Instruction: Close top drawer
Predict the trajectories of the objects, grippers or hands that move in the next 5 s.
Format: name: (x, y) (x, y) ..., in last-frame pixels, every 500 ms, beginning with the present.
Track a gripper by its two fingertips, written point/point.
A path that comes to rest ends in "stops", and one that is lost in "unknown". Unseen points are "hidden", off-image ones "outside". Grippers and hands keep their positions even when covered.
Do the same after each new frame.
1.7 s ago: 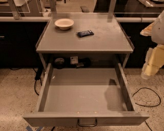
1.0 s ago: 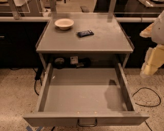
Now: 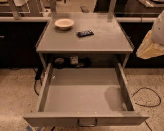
robot gripper with yellow fingers: (137, 53)/(137, 56) (138, 55)/(139, 58) (142, 64)/(143, 67) (147, 76)/(147, 80) (148, 86)/(149, 90) (148, 96)/(149, 100) (148, 105)/(149, 109) (139, 117)/(140, 121) (128, 121)/(129, 125) (122, 125)/(123, 128) (120, 130)/(121, 130)

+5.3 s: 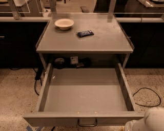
grey top drawer: (85, 93) (85, 93) (85, 93) (85, 93) (85, 92) (85, 85) (85, 81) (85, 80) (85, 78) (84, 71) (84, 69)
robot gripper with yellow fingers: (117, 130)/(119, 130) (113, 130)/(114, 130) (111, 129)/(112, 130) (110, 126)/(111, 129) (109, 120)/(110, 123) (109, 108)/(109, 111) (108, 100)/(109, 103) (108, 99)/(109, 102) (107, 95)/(108, 99) (105, 83)/(106, 86) (104, 79)/(105, 82)

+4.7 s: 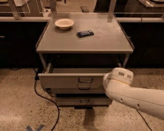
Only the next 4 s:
grey top drawer: (84, 69) (84, 69) (84, 68) (84, 66) (84, 65) (84, 65) (84, 63) stops
robot gripper with yellow fingers: (104, 80)/(105, 83) (104, 79)/(105, 82) (104, 78)/(105, 81) (104, 77)/(105, 80) (104, 76)/(105, 79) (104, 75)/(105, 78) (106, 71)/(106, 74) (108, 69)/(108, 72) (109, 68)/(109, 71)

